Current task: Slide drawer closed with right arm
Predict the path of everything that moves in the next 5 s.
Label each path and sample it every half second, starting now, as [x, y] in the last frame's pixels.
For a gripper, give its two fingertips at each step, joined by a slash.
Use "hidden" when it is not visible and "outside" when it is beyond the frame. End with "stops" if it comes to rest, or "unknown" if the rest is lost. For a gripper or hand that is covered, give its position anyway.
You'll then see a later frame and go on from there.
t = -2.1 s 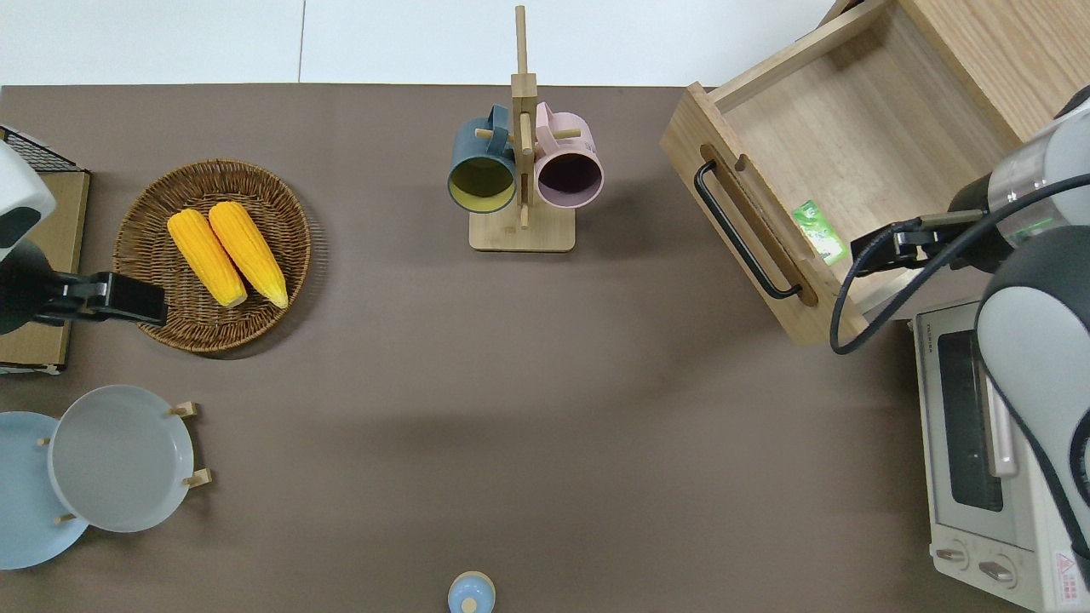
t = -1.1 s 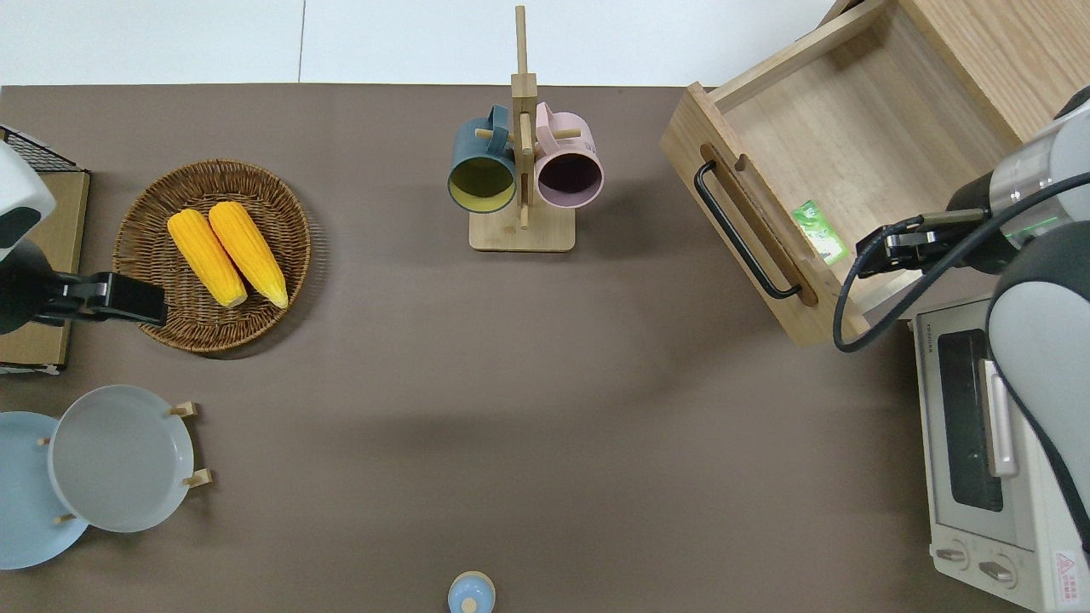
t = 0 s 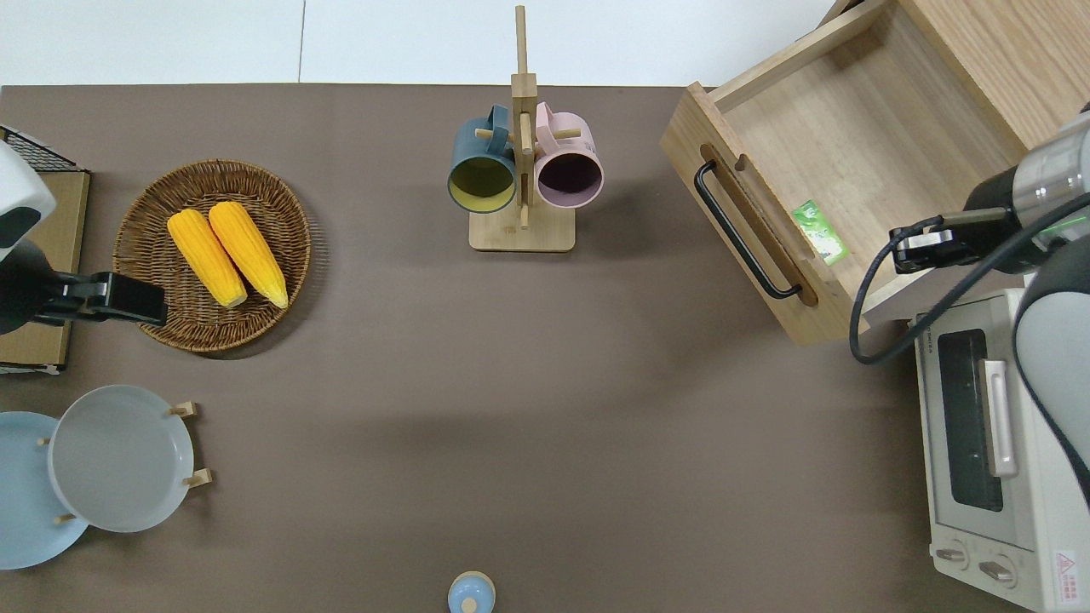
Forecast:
wooden drawer with black handle: [852, 167] [852, 167] [852, 167] [852, 167] [852, 167] [852, 167] [852, 167] [852, 167] [852, 167] [855, 165] [871, 155]
right gripper: [894, 238]/[899, 262] [908, 234]/[913, 258] [806, 250]/[809, 272] [745, 261]/[753, 282] [705, 265]/[716, 285] [701, 255]/[713, 275] [706, 239]/[718, 258] [718, 228]/[730, 246] [738, 216]/[750, 235] [750, 211]/[762, 230] [768, 201]/[779, 219]

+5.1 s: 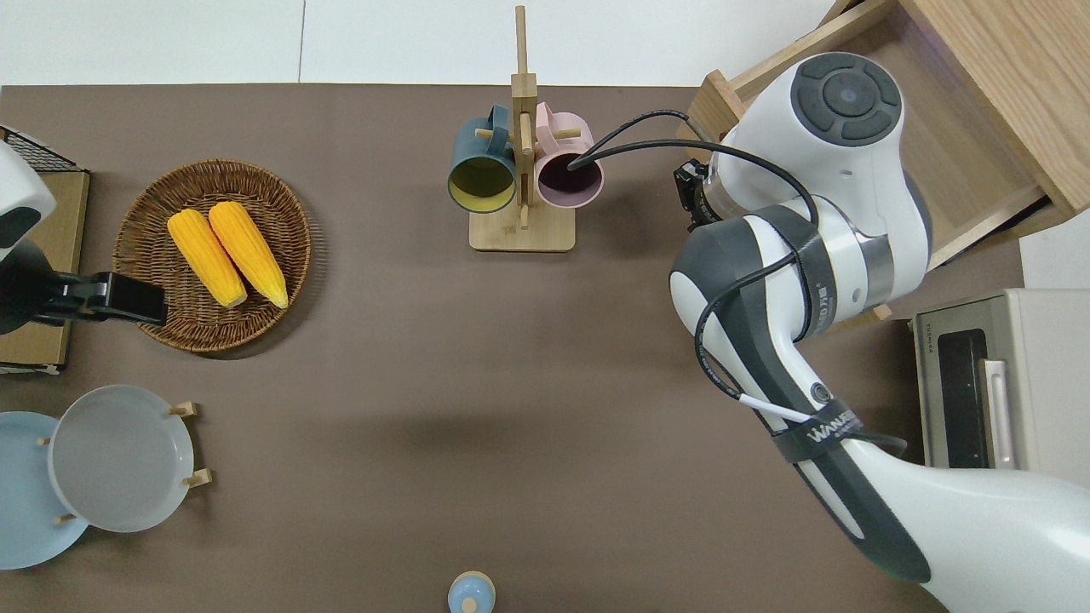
wooden drawer with black handle: [874, 153] [910, 132] [946, 110] [985, 88] [1016, 70] [1025, 64] stops
right gripper: [770, 199]/[782, 218] [807, 178]/[819, 196] [845, 156]/[857, 175] [884, 134]/[896, 152] [917, 117]/[929, 136] [928, 111]/[940, 130] [922, 115]/[934, 133] [907, 122]/[919, 141] [882, 151]/[894, 170] [876, 184]/[887, 204] [868, 212]/[877, 233]

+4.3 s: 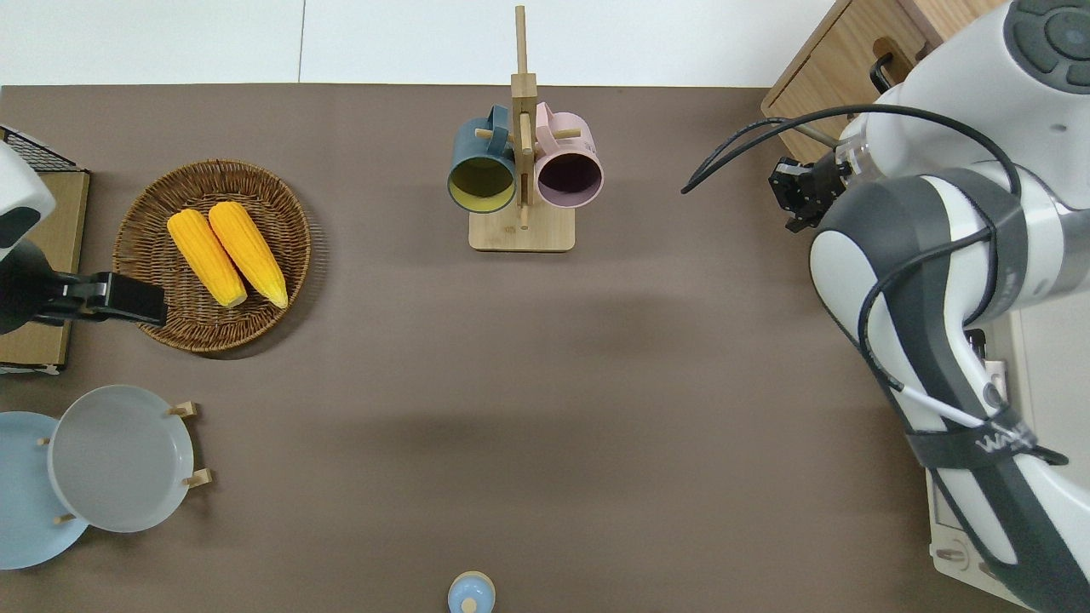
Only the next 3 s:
right gripper: [879, 175]/[891, 194] [871, 203]/[880, 224] [863, 230]/[870, 253] [859, 236]/[865, 260] [855, 238]/[860, 262] [843, 239]/[848, 261] [845, 242]/[850, 264]

